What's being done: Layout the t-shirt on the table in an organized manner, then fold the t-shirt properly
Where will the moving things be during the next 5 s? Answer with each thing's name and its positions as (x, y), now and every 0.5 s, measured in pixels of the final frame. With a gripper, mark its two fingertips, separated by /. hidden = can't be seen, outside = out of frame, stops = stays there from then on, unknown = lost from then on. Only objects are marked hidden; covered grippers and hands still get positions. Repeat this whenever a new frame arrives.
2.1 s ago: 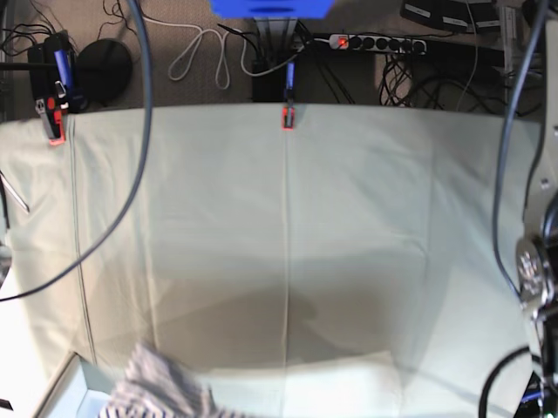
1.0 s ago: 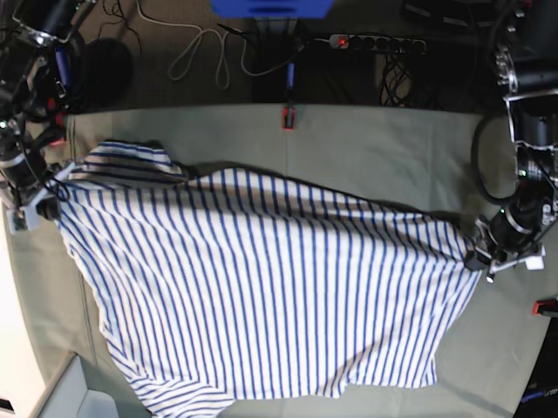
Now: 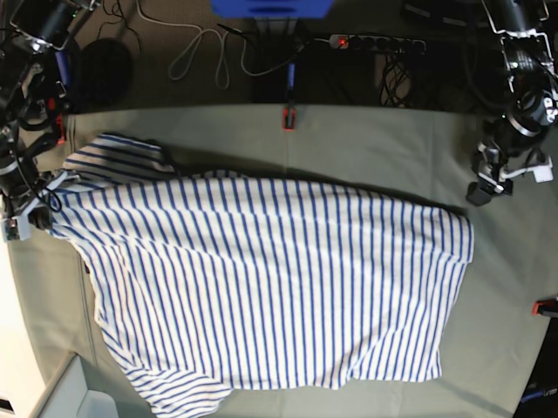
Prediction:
blue and white striped t-shirt: (252, 277) (252, 277) (243, 281) (234, 283) (234, 283) (234, 283) (234, 283) (234, 283) (234, 283) (234, 283) (241, 281)
robot's left gripper: (479, 174)/(474, 201) (446, 218)/(432, 244) (418, 316)/(417, 317) (384, 319)/(369, 330) (428, 270)/(421, 278) (422, 263)/(405, 285) (420, 277)/(418, 279) (420, 292)/(420, 292) (418, 257)/(406, 272) (403, 265)/(399, 272) (408, 279)/(407, 279)
robot's right gripper: (50, 224)/(48, 225) (51, 222)/(49, 222) (50, 225)/(48, 225) (49, 230)/(47, 230) (62, 236)/(60, 236) (61, 236)/(58, 236) (61, 234)/(58, 235) stops

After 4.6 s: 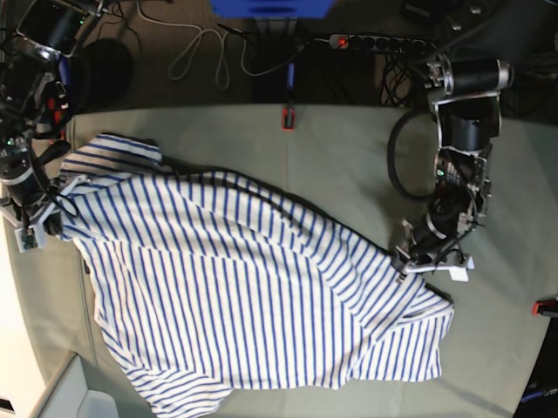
blue and white striped t-shirt: (234, 283) (242, 281) (266, 271) (276, 257) (275, 256) (276, 263) (276, 268) stops
robot's left gripper: (400, 267)/(400, 267) (419, 279)/(419, 280) (511, 209)/(511, 209) (506, 161)/(506, 162) (497, 152)/(497, 153) (477, 205)/(477, 206) (475, 171)/(467, 197) (486, 206)/(479, 233) (527, 186)/(520, 214) (507, 200)/(491, 227) (504, 201)/(482, 225)
robot's right gripper: (61, 230)/(59, 231) (61, 230)/(58, 230) (61, 229)/(59, 229) (60, 206)/(58, 207) (56, 190)/(53, 191) (75, 238)/(69, 240) (51, 239)/(23, 240) (70, 190)/(42, 192) (91, 165)/(64, 167) (102, 159)/(75, 161) (102, 159)/(75, 161)

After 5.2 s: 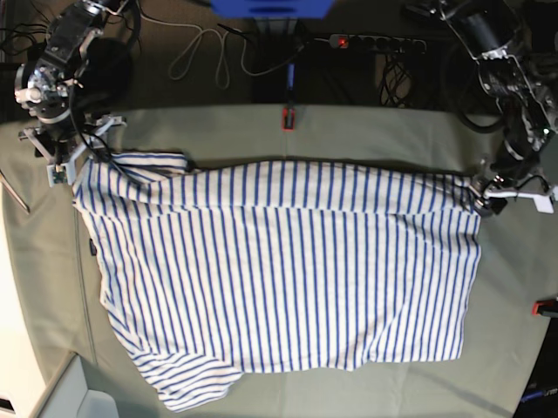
blue and white striped t-shirt: (276, 268) (276, 268) (276, 268) (276, 268) (276, 268) (276, 268) (276, 268) (276, 268) (276, 268) (273, 261) (271, 254)
robot's left gripper: (502, 187)/(481, 211) (491, 195)/(470, 216) (488, 205)/(475, 217) (492, 201)/(472, 221) (490, 201)/(473, 218) (481, 209)/(480, 210) (490, 199)/(489, 199) (492, 201)/(492, 202) (493, 203)/(492, 204) (493, 196)/(493, 197) (522, 176)/(521, 177)
robot's right gripper: (102, 159)/(75, 161) (102, 159)/(75, 161) (102, 157)/(75, 160) (102, 157)/(75, 159) (102, 156)/(75, 159) (99, 160)/(72, 162) (97, 160)/(70, 163) (102, 171)/(76, 173) (101, 163)/(85, 164) (70, 157)/(68, 157) (49, 152)/(47, 152)

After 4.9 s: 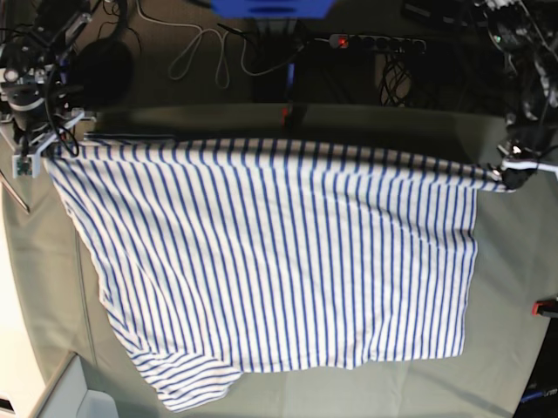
blue and white striped t-shirt: (270, 256) (275, 248) (278, 242) stops
robot's left gripper: (513, 183)/(512, 184) (521, 153)/(520, 154) (521, 134)/(520, 135) (530, 132)/(530, 133) (528, 155)/(527, 156) (528, 145)/(527, 146) stops
robot's right gripper: (51, 151)/(48, 151) (72, 137)/(70, 138) (60, 146)/(57, 146) (68, 149)/(66, 149) (83, 176)/(81, 176) (98, 184)/(95, 184) (108, 201)/(79, 204) (96, 185)/(65, 190) (113, 148)/(84, 152) (128, 154)/(101, 160) (102, 145)/(101, 146)

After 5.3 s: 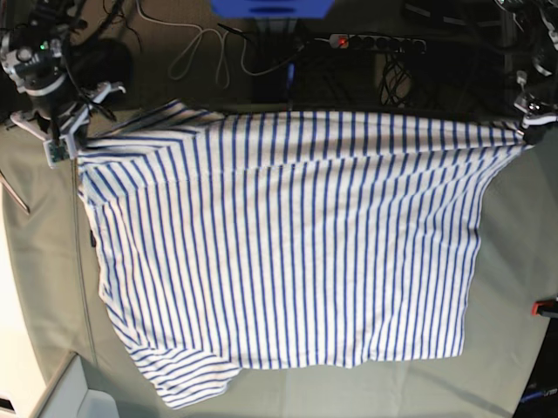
blue and white striped t-shirt: (281, 243) (276, 237) (276, 237) (276, 237) (276, 237) (276, 235) (276, 239) (278, 243) (282, 261) (284, 266) (284, 273)
robot's left gripper: (532, 138)/(531, 139) (532, 135)/(531, 136) (531, 134)/(531, 136) (531, 135)/(530, 136) (531, 136)/(530, 137) (531, 135)/(530, 136) (525, 128)/(524, 129) (522, 131)/(522, 132) (526, 168)/(525, 169) (504, 192)/(504, 193) (505, 228)/(504, 229)
robot's right gripper: (85, 145)/(83, 146) (48, 143)/(46, 143) (70, 123)/(67, 123) (122, 94)/(95, 97) (132, 103)/(106, 106) (118, 103)/(116, 103) (76, 125)/(74, 126) (78, 135)/(75, 135) (84, 180)/(82, 180) (90, 206)/(88, 206) (90, 220)/(89, 220)

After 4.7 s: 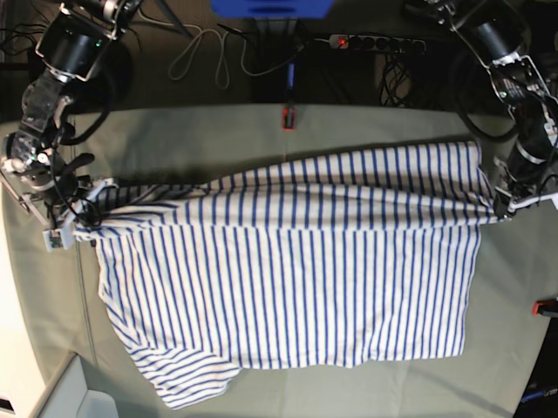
blue and white striped t-shirt: (285, 270) (283, 275) (282, 262) (278, 266) (262, 339) (255, 367) (260, 325) (265, 286) (268, 258) (269, 263) (272, 266)
robot's left gripper: (504, 211)/(503, 212) (510, 218)/(509, 219) (536, 153)/(536, 154) (531, 145)/(530, 146) (512, 341)/(511, 342) outside outside (507, 191)/(506, 192) (518, 168)/(517, 169) stops
robot's right gripper: (90, 217)/(88, 218) (83, 211)/(81, 211) (73, 171)/(71, 172) (65, 165)/(63, 165) (52, 298)/(50, 298) outside (34, 324)/(32, 324) (70, 203)/(68, 203) (76, 157)/(74, 157) (95, 193)/(80, 201) (94, 212)/(59, 220)

